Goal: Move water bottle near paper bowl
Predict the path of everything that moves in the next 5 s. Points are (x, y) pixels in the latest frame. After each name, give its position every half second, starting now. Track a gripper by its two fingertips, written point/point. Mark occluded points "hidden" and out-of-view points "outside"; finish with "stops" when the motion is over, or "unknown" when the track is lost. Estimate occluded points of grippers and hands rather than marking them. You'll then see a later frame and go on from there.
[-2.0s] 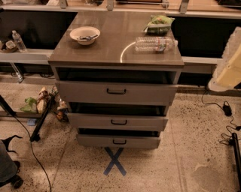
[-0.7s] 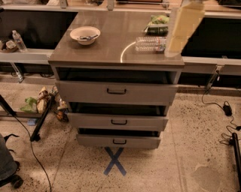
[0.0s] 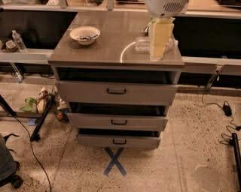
clear plastic water bottle: (155, 44) (155, 44) (155, 44) (155, 44) (155, 44) (155, 44) (155, 44) (155, 44) (153, 45) (149, 44) (142, 38)
robot gripper with yellow fingers: (156, 59)/(159, 20) (176, 59)/(176, 26) (186, 60)/(182, 30) (178, 58)/(175, 29) (173, 53)/(172, 25) (167, 51)/(168, 24) (158, 53)/(159, 26) (153, 54)/(153, 31) (148, 52)/(147, 36) (143, 50)/(142, 36) (137, 44)/(136, 31)

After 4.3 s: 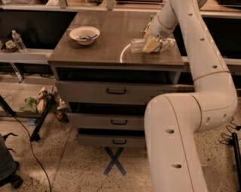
clear plastic water bottle: (151, 45) (144, 40) (138, 34) (131, 32) (122, 35) (113, 37) (104, 39) (100, 42) (99, 45) (99, 46) (100, 49)
robot gripper with yellow fingers: (145, 51)/(145, 38) (139, 46)/(138, 32) (133, 40)/(132, 27) (127, 38)/(125, 24) (119, 41)/(118, 27) (110, 43)/(109, 28) (101, 44)/(101, 30) (98, 48)/(97, 33) (96, 50)/(95, 35) (96, 53)/(95, 35) (98, 56)/(96, 33)

